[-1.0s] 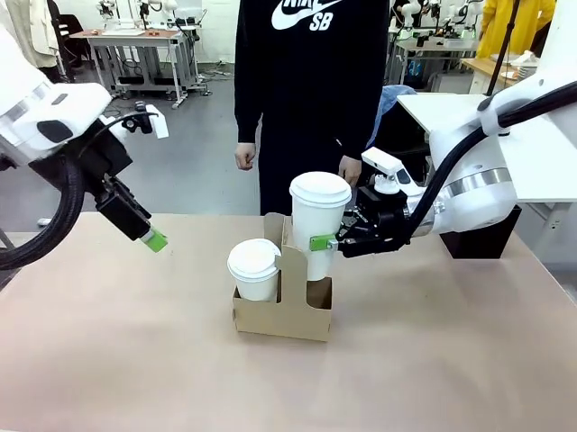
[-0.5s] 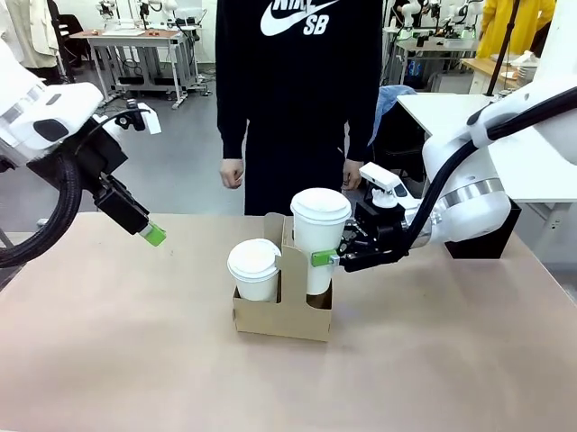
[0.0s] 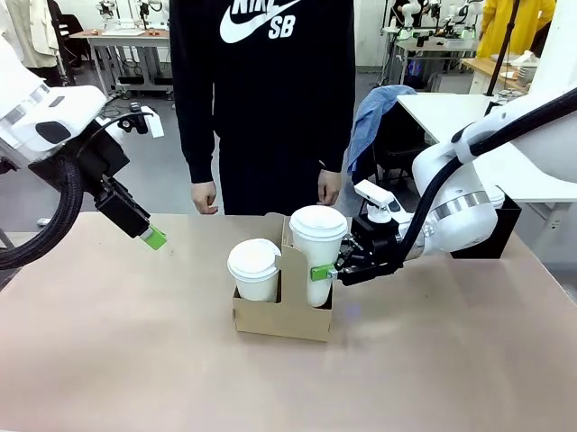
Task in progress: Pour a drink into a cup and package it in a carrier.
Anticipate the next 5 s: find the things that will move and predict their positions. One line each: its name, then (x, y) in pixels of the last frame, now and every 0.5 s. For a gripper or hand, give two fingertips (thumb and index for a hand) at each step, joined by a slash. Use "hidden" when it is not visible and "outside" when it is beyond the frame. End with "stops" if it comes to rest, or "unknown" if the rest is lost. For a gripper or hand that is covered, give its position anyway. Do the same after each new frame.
white lidded paper cup: (317, 256) (318, 268) (318, 278) (318, 281) (317, 284) (317, 285) (317, 285) (317, 285) (317, 285) (317, 285) (320, 277)
hand on the left: (212, 203)/(215, 211) (217, 212)/(215, 220) (228, 216)/(223, 225) (240, 215)/(235, 224) (252, 214)/(247, 223) (256, 216)/(251, 225) (255, 215)/(249, 223) (255, 211)/(248, 219) (260, 205)/(255, 214) (291, 192)/(279, 205) (298, 218)/(291, 231)
hand on the right: (322, 197)/(325, 204) (337, 207)/(341, 213) (347, 213)/(353, 219) (355, 215)/(361, 221) (362, 216)/(368, 224) (362, 216)/(370, 223) (364, 216)/(370, 224) (360, 216)/(367, 224) (360, 214)/(366, 222) (358, 212)/(363, 218) (345, 191)/(345, 197)
robot's right gripper: (293, 252)/(312, 273) (295, 267)/(314, 289) (294, 275)/(317, 300) (298, 274)/(322, 303) (319, 261)/(343, 290) (381, 245)/(395, 269) (460, 248)/(453, 264) (466, 252)/(456, 266) stops

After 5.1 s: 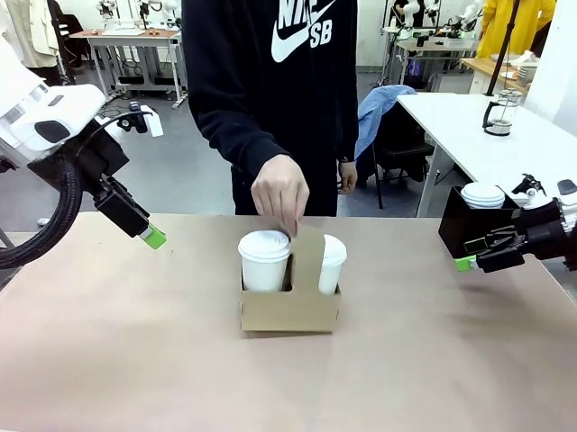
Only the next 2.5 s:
white lidded paper cup: (321, 275) (377, 197) (433, 119) (471, 114) (499, 115) (509, 118)
white lidded paper cup: (265, 272) (347, 200) (429, 129) (494, 115) hidden hidden
brown cardboard cup carrier: (290, 283) (359, 208) (427, 134) (481, 121) (512, 120) (520, 123)
hand on the left: (299, 223)/(293, 236) (361, 158)/(364, 165) (422, 94)/(435, 94) (493, 83)/(502, 84) (532, 83)/(543, 84) (538, 89)/(549, 86)
hand on the right: (343, 186)/(341, 193) (345, 170)/(343, 176) (348, 153)/(345, 159) outside outside outside

